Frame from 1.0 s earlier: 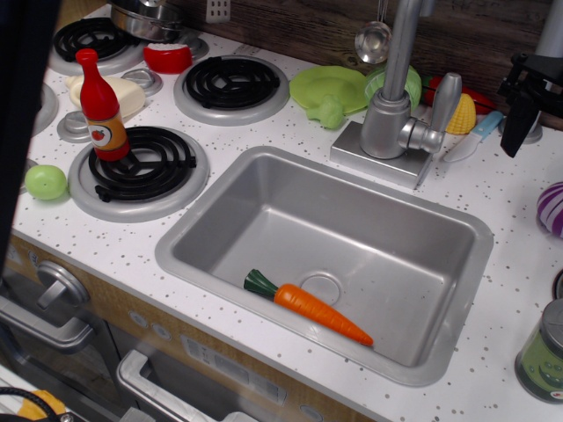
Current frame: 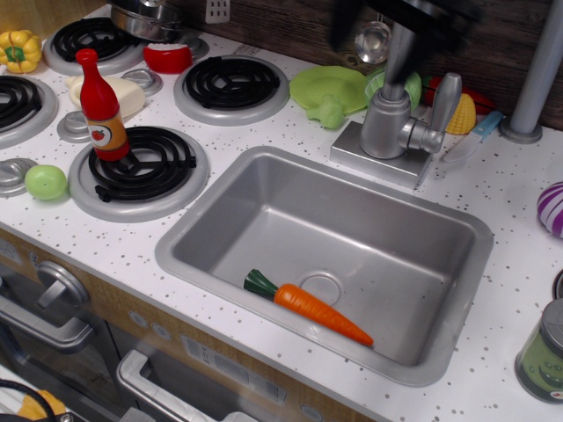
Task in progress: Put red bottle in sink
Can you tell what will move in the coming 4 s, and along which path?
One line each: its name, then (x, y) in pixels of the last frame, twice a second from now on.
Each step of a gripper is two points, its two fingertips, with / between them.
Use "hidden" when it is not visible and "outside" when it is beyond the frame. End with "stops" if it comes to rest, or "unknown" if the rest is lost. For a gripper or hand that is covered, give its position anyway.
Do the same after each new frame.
red ketchup bottle: (103, 114) (103, 114) (103, 114) (103, 114) (101, 114) (103, 112) (131, 107) (241, 122) (329, 198)
black robot gripper: (335, 50)/(397, 83) (256, 21)/(312, 0) outside (53, 32)/(103, 54) (62, 60)/(103, 77) (73, 82)/(102, 98) (112, 76)/(135, 91) (224, 94)/(255, 104) (316, 179)/(344, 189)

